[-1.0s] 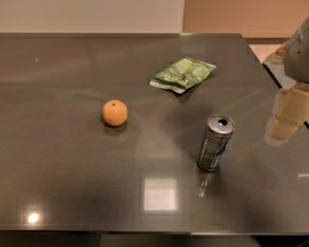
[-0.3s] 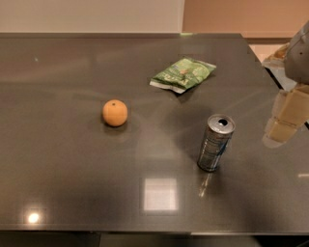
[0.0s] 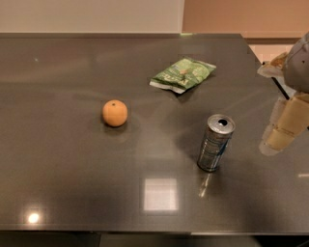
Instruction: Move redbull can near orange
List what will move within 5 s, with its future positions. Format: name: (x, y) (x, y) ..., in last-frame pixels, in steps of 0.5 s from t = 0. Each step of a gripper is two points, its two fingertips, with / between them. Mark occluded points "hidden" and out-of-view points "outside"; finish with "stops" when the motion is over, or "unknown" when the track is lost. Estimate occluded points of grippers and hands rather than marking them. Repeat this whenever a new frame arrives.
Red Bull can: (215, 143) (215, 143) (215, 143) (215, 143) (215, 143) (212, 139) (210, 135) (200, 128) (179, 116) (165, 109) (156, 107)
robot gripper: (266, 152)/(258, 71) (254, 167)/(245, 84) (238, 176)/(230, 92) (229, 171)/(223, 98) (220, 167)/(216, 103) (214, 155)/(211, 105) (209, 143)/(207, 106) (198, 130)/(197, 103) (175, 116)/(177, 90) (160, 109)/(163, 83) (151, 106)/(154, 82)

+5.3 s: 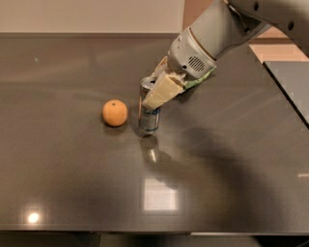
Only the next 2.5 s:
Red Bull can: (150, 106) (146, 107) (141, 108) stops
robot gripper: (144, 105)/(148, 81) (140, 106)/(144, 82) (136, 107)/(139, 82) (134, 108)/(137, 82) (137, 117)/(138, 76) (141, 126)/(139, 69)

